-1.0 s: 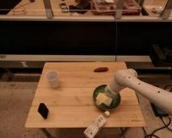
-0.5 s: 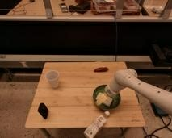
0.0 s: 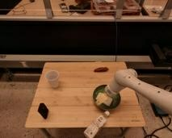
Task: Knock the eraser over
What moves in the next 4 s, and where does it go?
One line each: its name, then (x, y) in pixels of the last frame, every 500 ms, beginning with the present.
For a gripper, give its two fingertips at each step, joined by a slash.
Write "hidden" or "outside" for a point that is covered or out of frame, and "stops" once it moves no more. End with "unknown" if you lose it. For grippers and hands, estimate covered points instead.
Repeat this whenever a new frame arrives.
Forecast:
robot's right gripper: (107, 93)/(98, 103) (107, 93)/(98, 103) (107, 93)/(98, 103) (89, 86)/(83, 93) (81, 89)/(77, 95) (79, 93)/(76, 101) (68, 103)/(67, 113) (57, 112)/(57, 122) (47, 109)/(46, 119)

